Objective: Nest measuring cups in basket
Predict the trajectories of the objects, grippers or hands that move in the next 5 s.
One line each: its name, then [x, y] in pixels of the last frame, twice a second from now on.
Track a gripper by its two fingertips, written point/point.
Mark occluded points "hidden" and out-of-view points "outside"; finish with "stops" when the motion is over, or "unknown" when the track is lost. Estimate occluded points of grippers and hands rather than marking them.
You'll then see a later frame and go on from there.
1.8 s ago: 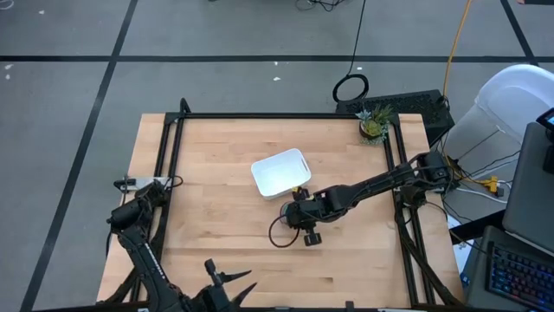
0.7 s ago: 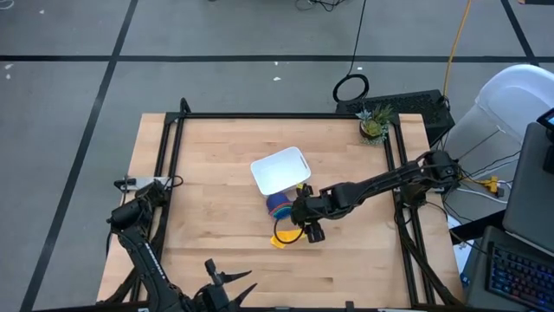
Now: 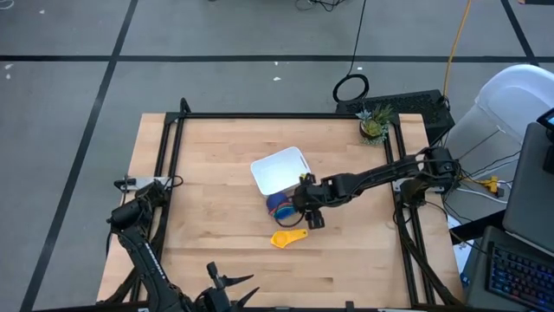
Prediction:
white plastic basket: [280, 172] [275, 172] [269, 169] [264, 154] [261, 148] stops
multicolored nested measuring cups: [285, 206] [285, 204] [286, 205] [289, 216] [293, 218] [298, 210] [300, 203] stops
robot's left gripper: [254, 276]/[260, 288] [255, 276]/[260, 288] [255, 276]/[260, 287] [255, 276]/[260, 288] [255, 276]/[260, 288] [255, 277]/[260, 289] [256, 279]/[261, 291] [256, 278]/[261, 290] [261, 270]/[267, 282] [269, 257]/[276, 268] [253, 276]/[259, 288]
robot's right gripper: [300, 212]/[298, 198] [296, 207]/[294, 194] [299, 211]/[298, 208] [305, 228]/[304, 226] [312, 228]/[312, 227] [311, 227]/[311, 224] [310, 225]/[309, 221] [319, 213]/[319, 205] [323, 211]/[320, 199] [305, 252]/[300, 241] [285, 250]/[280, 239]

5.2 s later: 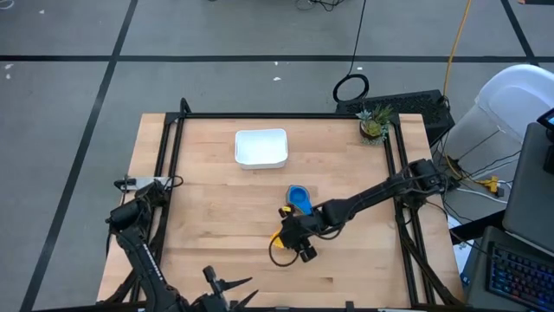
yellow measuring cup: [287, 237] [287, 237] [287, 236] [287, 234] [287, 209] hidden hidden [304, 200] stops
robot's left gripper: [253, 278]/[259, 290] [254, 278]/[259, 290] [254, 279]/[259, 291] [255, 281]/[260, 293] [255, 281]/[260, 293] [252, 286]/[257, 299] [251, 289]/[255, 302] stops
robot's right gripper: [284, 245]/[279, 234] [284, 247]/[279, 237] [283, 245]/[279, 236] [282, 241]/[281, 239] [278, 226]/[278, 226] [290, 193]/[290, 193] [294, 198]/[294, 198] [291, 206]/[291, 201] [294, 208]/[295, 198] [308, 193]/[309, 182] [322, 199]/[324, 189]

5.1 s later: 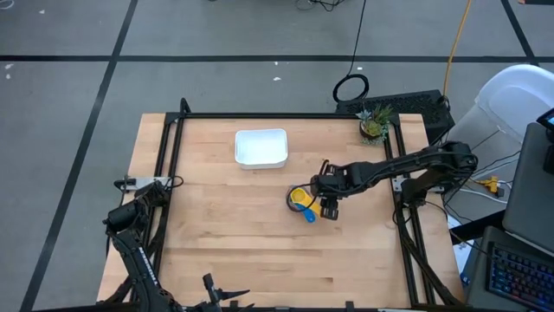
robot's right gripper: [321, 201]/[323, 191] [318, 207]/[319, 197] [314, 208]/[315, 198] [313, 210]/[314, 200] [302, 243]/[301, 232] [291, 245]/[291, 244] [291, 238]/[291, 238] [298, 231]/[298, 231] [305, 215]/[305, 215] [307, 210]/[307, 210] [312, 205]/[312, 205]

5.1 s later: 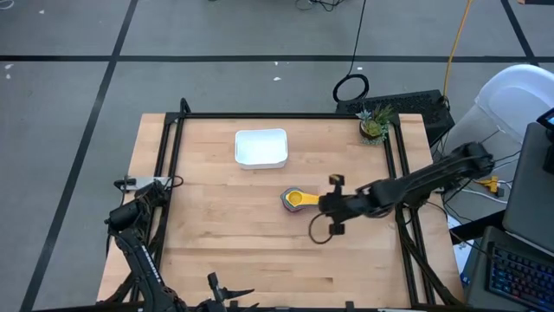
robot's right gripper: [316, 203]/[316, 203] [323, 207]/[321, 196] [313, 212]/[313, 194] [310, 212]/[310, 194] [314, 213]/[313, 195] [311, 213]/[310, 195] [310, 213]/[309, 198] [310, 210]/[310, 201] [310, 208]/[309, 201] [311, 207]/[310, 200] [304, 204]/[302, 197]

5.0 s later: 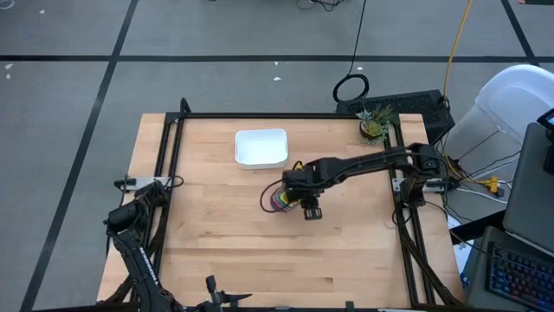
white plastic basket: [261, 148] [261, 148] [261, 148] [261, 148] [261, 148] [266, 151] [271, 166] [275, 179] [279, 187] [285, 187] [285, 187]
yellow measuring cup: [297, 194] [282, 163] [279, 157] [276, 150] [274, 144] [276, 150] [280, 166] [283, 179] [285, 185] stops
multicolored nested measuring cups: [289, 198] [273, 166] [270, 159] [267, 153] [264, 146] [269, 152] [274, 168] [278, 182] [281, 188] stops
robot's left gripper: [253, 296]/[257, 308] [253, 296]/[257, 309] [259, 287]/[264, 299] [266, 284]/[271, 296] [270, 285]/[275, 297] [272, 291]/[277, 304] [271, 293]/[276, 306] [270, 294]/[275, 308] [269, 296]/[274, 310] [267, 300]/outside [267, 300]/outside
robot's right gripper: [304, 204]/[302, 197] [286, 175]/[286, 168] [276, 153]/[275, 145] [266, 149]/[266, 141] [274, 152]/[274, 145] [279, 157]/[278, 150] [288, 174]/[287, 167] [292, 193]/[290, 187] [296, 192]/[295, 186] [303, 195]/[302, 187] [304, 198]/[303, 183]

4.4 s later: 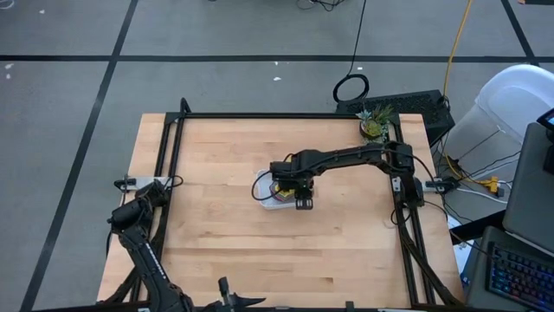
robot's left gripper: [267, 300]/outside [267, 300]/outside [267, 300]/outside [268, 301]/outside [268, 301]/outside [269, 301]/outside [269, 301]/outside [269, 301]/outside [271, 291]/[275, 304] [241, 241]/[245, 248] [236, 222]/[236, 222]
robot's right gripper: [302, 194]/[302, 188] [304, 198]/[303, 182] [300, 195]/[300, 179] [301, 193]/[301, 177] [302, 160]/[303, 144] [303, 158]/[305, 143] [307, 165]/[309, 151] [308, 171]/[309, 156] [314, 158]/[316, 142] [334, 163]/[337, 145] [355, 170]/[355, 166]

